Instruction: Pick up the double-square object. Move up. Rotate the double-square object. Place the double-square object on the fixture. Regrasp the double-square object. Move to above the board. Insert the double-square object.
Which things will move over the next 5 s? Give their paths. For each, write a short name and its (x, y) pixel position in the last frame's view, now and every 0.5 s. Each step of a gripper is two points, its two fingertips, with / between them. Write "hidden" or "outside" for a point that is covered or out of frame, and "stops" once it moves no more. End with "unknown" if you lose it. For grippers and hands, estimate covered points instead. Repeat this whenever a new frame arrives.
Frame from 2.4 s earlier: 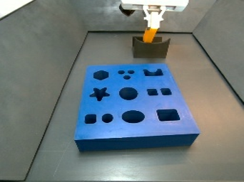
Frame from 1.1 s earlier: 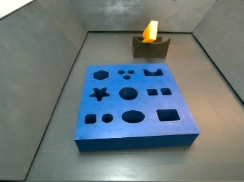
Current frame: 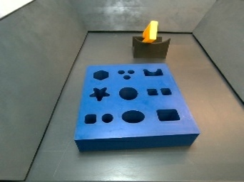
yellow double-square peg: (151, 32) (151, 32) (151, 32) (151, 32) (151, 32) (151, 32) (151, 32) (151, 32) (152, 31) (156, 26) (161, 10)
gripper: outside outside outside outside outside outside (171, 12)/(144, 11) (168, 26)/(143, 27) (161, 37)/(147, 37) (165, 25)/(153, 26) (170, 8)/(158, 9)

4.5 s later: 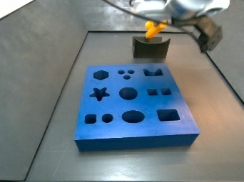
yellow double-square peg: (156, 26) (161, 10) (160, 3) (141, 3) (133, 6) (128, 9) (123, 12) (137, 17) (148, 23) (158, 31) (160, 37)
gripper: (165, 25)/(153, 26) (170, 8)/(158, 9) outside outside outside outside outside outside outside (178, 2)/outside (176, 21)/(156, 15)

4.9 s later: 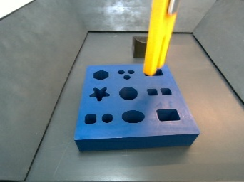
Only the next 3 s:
yellow double-square peg: (159, 35) (161, 46) (159, 56) (163, 59) (168, 59) (167, 61) (166, 73)
gripper: (175, 14)/(154, 10) (171, 36)/(156, 28) (163, 51)/(155, 42) (162, 52)/(159, 42) (170, 53)/(166, 43) (169, 54)/(163, 44) (169, 73)/(164, 62)

